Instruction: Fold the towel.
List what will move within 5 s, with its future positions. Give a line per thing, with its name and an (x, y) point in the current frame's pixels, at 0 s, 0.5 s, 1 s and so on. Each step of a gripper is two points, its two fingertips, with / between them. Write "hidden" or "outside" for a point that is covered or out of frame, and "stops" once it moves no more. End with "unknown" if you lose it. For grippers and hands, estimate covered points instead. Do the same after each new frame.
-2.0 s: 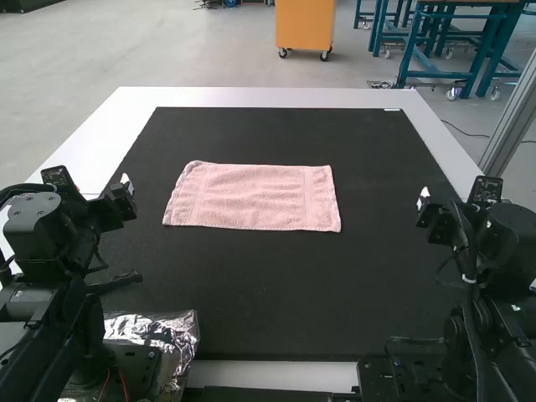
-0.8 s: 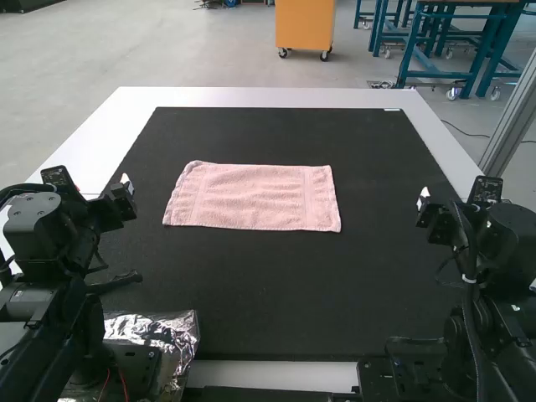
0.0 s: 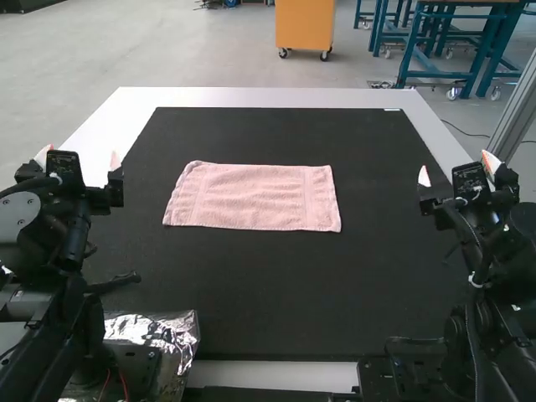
robot's left gripper: (59, 154)/(116, 156) (48, 89)/(107, 93) (131, 161)/(169, 159) (148, 168)/(182, 166) (154, 166)/(186, 164) (157, 171)/(189, 170) (161, 176)/(191, 176) (185, 176)/(185, 176) (183, 166)/(183, 166) (178, 168)/(178, 168) (171, 179)/(171, 179)
robot's right gripper: (428, 169)/(482, 153) (433, 96)/(490, 84) (362, 168)/(396, 163) (329, 166)/(359, 160) (323, 178)/(350, 172) (319, 176)/(346, 171) (317, 176)/(343, 171) (327, 173)/(327, 173) (327, 166)/(327, 166) (337, 166)/(337, 166) (343, 181)/(343, 181)

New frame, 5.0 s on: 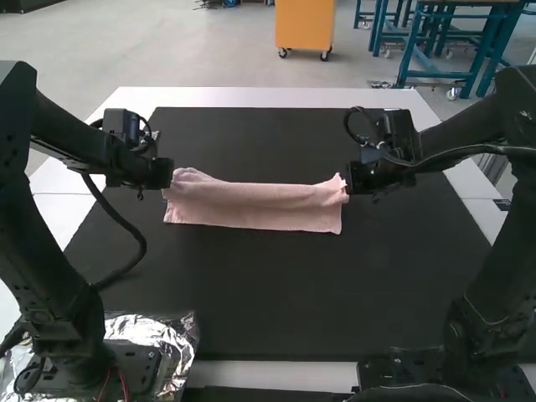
pink towel: (255, 204) (255, 214) (254, 215) (253, 215) (249, 213) (246, 212) (239, 211) (229, 210) stops
robot's left gripper: (171, 179)/(171, 179) (159, 205)/(175, 204) (134, 204)/(168, 198) (132, 197)/(167, 189) (129, 170)/(164, 164) (118, 168)/(154, 162) (114, 190)/(150, 183) (113, 194)/(150, 188) (113, 198)/(150, 192) (118, 195)/(155, 190) (115, 187)/(154, 184)
robot's right gripper: (343, 181)/(343, 181) (329, 218)/(345, 216) (320, 208)/(347, 205) (326, 214)/(338, 212) (352, 186)/(352, 186) (284, 196)/(284, 196) (230, 198)/(231, 198) (204, 202)/(204, 202) (174, 191)/(198, 183) (210, 154)/(210, 154) (219, 177)/(219, 177)

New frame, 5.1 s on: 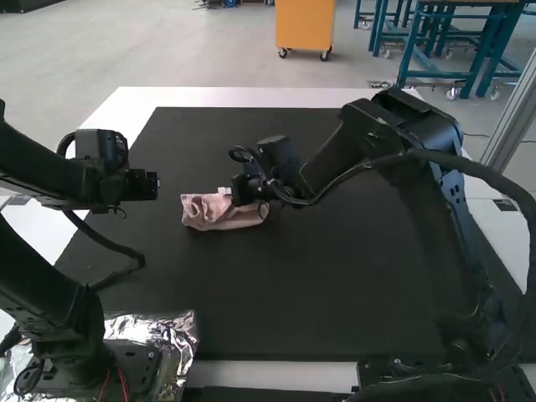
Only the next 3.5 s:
robot's left gripper: (114, 184)/(154, 181) (112, 174)/(152, 171) (110, 149)/(151, 146) (104, 96)/(150, 96) (47, 40)/(109, 39) outside/(55, 58) (52, 103)/(114, 108) (88, 172)/(135, 167)
robot's right gripper: (220, 187)/(220, 187) (218, 207)/(218, 207) (233, 151)/(241, 151) (312, 7)/(347, 13) (447, 25)/(503, 27) (494, 64)/outside (436, 136)/(493, 133) (431, 160)/(482, 163)

